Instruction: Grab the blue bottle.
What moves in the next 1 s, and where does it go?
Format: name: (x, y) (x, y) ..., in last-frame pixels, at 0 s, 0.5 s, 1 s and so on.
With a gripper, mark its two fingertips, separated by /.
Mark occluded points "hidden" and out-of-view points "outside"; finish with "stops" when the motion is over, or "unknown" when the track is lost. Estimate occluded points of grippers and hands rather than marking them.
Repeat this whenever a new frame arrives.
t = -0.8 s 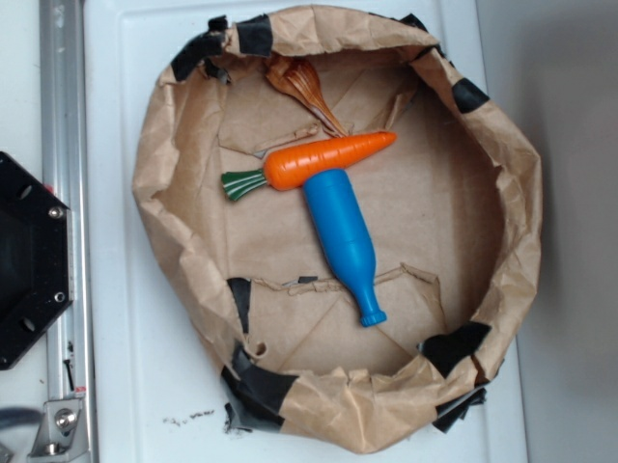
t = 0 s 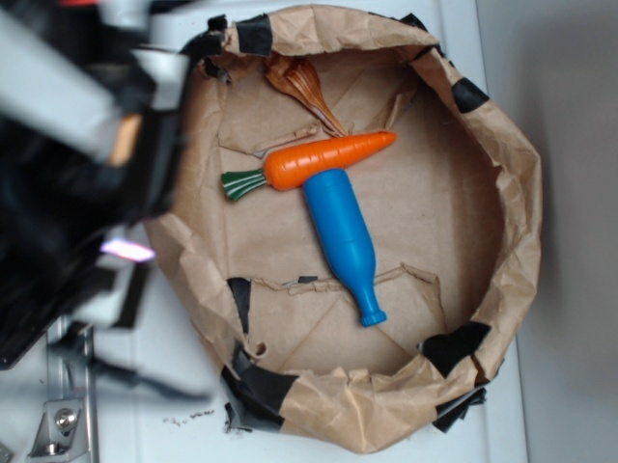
blue plastic bottle: (344, 239) (344, 239) (351, 273)
black robot gripper: (130, 217)/(145, 130) (323, 185)/(358, 146) (336, 289)/(355, 249)

